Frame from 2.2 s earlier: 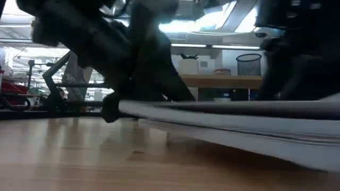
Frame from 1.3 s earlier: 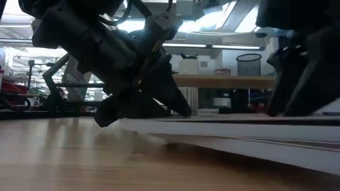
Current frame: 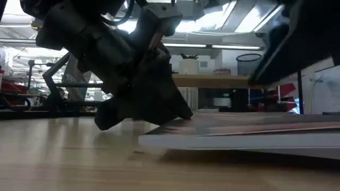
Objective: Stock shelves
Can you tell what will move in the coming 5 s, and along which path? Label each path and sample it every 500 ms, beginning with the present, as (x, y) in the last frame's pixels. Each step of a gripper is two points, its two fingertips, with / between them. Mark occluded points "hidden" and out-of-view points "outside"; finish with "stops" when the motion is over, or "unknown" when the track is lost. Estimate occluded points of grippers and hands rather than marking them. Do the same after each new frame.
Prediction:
pink patterned book: (247, 126) (247, 129) (260, 122) (246, 125) (221, 118) (159, 56) (121, 11) (106, 19) (87, 57) (89, 68) (88, 71)
left gripper: (189, 117)/(180, 124) (184, 120)/(173, 129) (190, 114)/(176, 124) (190, 115)/(171, 119) (183, 103)/(164, 104) (165, 66)/(154, 68) outside (102, 6)/(98, 7) (87, 41)/(83, 41) (91, 53)/(87, 53) (89, 57)/(85, 57)
right gripper: (250, 81)/(255, 84) (227, 116)/(231, 120) (226, 82)/(229, 85) (230, 101)/(233, 105) (233, 106)/(237, 109) (237, 56)/(240, 59) (239, 30)/(241, 34) (239, 32)/(241, 36) (234, 54)/(236, 60) (207, 69)/(211, 74) (191, 75)/(194, 78)

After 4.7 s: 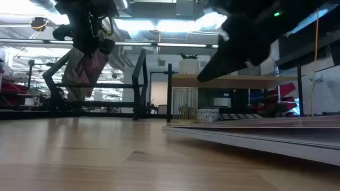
pink patterned book: (89, 70) (87, 72) (85, 73) (83, 73) (82, 71) (83, 72) (83, 72) (81, 72) stops
left gripper: (90, 55)/(87, 55) (88, 58)/(85, 58) (86, 61)/(83, 61) (84, 58)/(79, 58) (82, 48)/(74, 48) (86, 32)/(78, 32) (111, 42)/(103, 44) (95, 65)/(85, 64) (82, 52)/(73, 51) (108, 33)/(99, 33) (133, 39)/(126, 44)
right gripper: (198, 77)/(201, 81) (187, 73)/(190, 76) (176, 68)/(179, 71) (172, 66)/(175, 70) (172, 66)/(175, 70) (171, 66)/(174, 69) (169, 63)/(172, 67) (168, 62)/(172, 66) (168, 62)/(172, 66) (176, 66)/(180, 71) (266, 72)/(272, 75)

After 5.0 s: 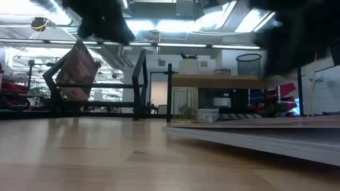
pink patterned book: (266, 130) (220, 133) (178, 134) (213, 120) (233, 111) (229, 121) (208, 137) (180, 138) (180, 139) (191, 140) (195, 139)
left gripper: (133, 39)/(126, 44) (152, 95)/(143, 102) (164, 120)/(152, 126) (166, 113)/(156, 129) (168, 107)/(161, 129) (172, 108)/(164, 126) (174, 114)/(163, 126) (162, 117)/(153, 127) (142, 119)/(133, 128) (156, 118)/(142, 127) (158, 119)/(146, 124)
right gripper: (266, 72)/(272, 75) (266, 101)/(278, 105) (249, 117)/(266, 122) (243, 115)/(254, 121) (236, 114)/(244, 121) (238, 115)/(245, 122) (234, 120)/(239, 125) (215, 126)/(219, 130) (223, 127)/(227, 132) (225, 128)/(231, 132) (218, 128)/(223, 132)

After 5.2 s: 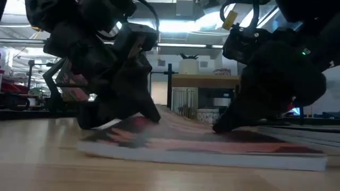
pink patterned book: (195, 138) (144, 114) (126, 34) (106, 29) (94, 50) (92, 64) (92, 69) (87, 71) (85, 72) stops
left gripper: (157, 120)/(147, 123) (133, 96)/(123, 99) (117, 10)/(110, 11) (101, 12)/(97, 12) (95, 31)/(90, 31) (94, 46)/(91, 46) (93, 53)/(89, 53) (88, 57)/(84, 57) (87, 57)/(83, 57) (84, 55)/(77, 54) (85, 41)/(76, 39)
right gripper: (214, 128)/(219, 132) (223, 79)/(227, 83) (233, 54)/(235, 58) (233, 56)/(236, 60) (232, 57)/(234, 61) (230, 59)/(233, 63) stops

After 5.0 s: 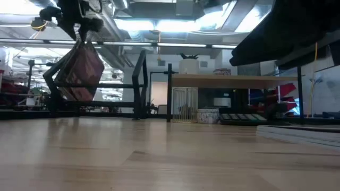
grey and teal magazine: (313, 132) (313, 132) (313, 132) (313, 132) (313, 132) (313, 132) (313, 132) (313, 132) (306, 133) (241, 135) (233, 135)
teal illustrated magazine: (313, 140) (313, 140) (313, 140) (313, 140) (313, 140) (313, 140) (313, 140) (313, 140) (308, 141) (257, 147) (250, 147)
left gripper: (83, 41)/(75, 40) (111, 32)/(104, 32) (113, 61)/(105, 60) (97, 72)/(90, 69) (88, 70)/(80, 66) (94, 61)/(86, 57) (112, 35)/(104, 36) (129, 20)/(121, 26) (162, 53)/(151, 60) (170, 50)/(159, 59) (168, 58)/(158, 66)
right gripper: (231, 61)/(233, 65) (230, 61)/(233, 65) (230, 61)/(233, 65) (231, 61)/(233, 65) (231, 61)/(233, 65) (232, 59)/(235, 63) (243, 47)/(246, 51) outside outside (218, 120)/(223, 125) (318, 75)/(325, 80)

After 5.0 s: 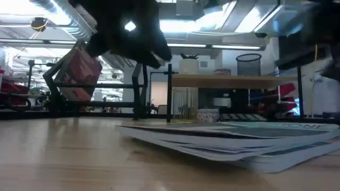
grey and teal magazine: (233, 135) (223, 135) (208, 133) (192, 132) (155, 133) (167, 135) (125, 140) (115, 140) (100, 128) (84, 119) (80, 133)
teal illustrated magazine: (250, 147) (240, 146) (217, 145) (194, 143) (157, 143) (167, 145) hidden hidden (138, 139) (133, 137) (133, 137)
left gripper: (168, 58)/(158, 66) (183, 120)/(171, 123) (163, 119)/(151, 118) (143, 117)/(132, 114) (109, 123)/(95, 124) (110, 123)/(86, 130) (116, 122)/(88, 126) (109, 123)/(90, 127) (97, 115)/(85, 120) (81, 100)/(71, 104) (76, 94)/(67, 96)
right gripper: (322, 73)/(329, 78) (330, 132)/(336, 138) (290, 118)/(295, 123) (249, 103)/(253, 108) (208, 123)/(214, 127) (208, 123)/(214, 127) (214, 126)/(223, 130) (208, 128)/(215, 133) (201, 114)/(208, 122) (195, 81)/(200, 95) (196, 66)/(191, 85)

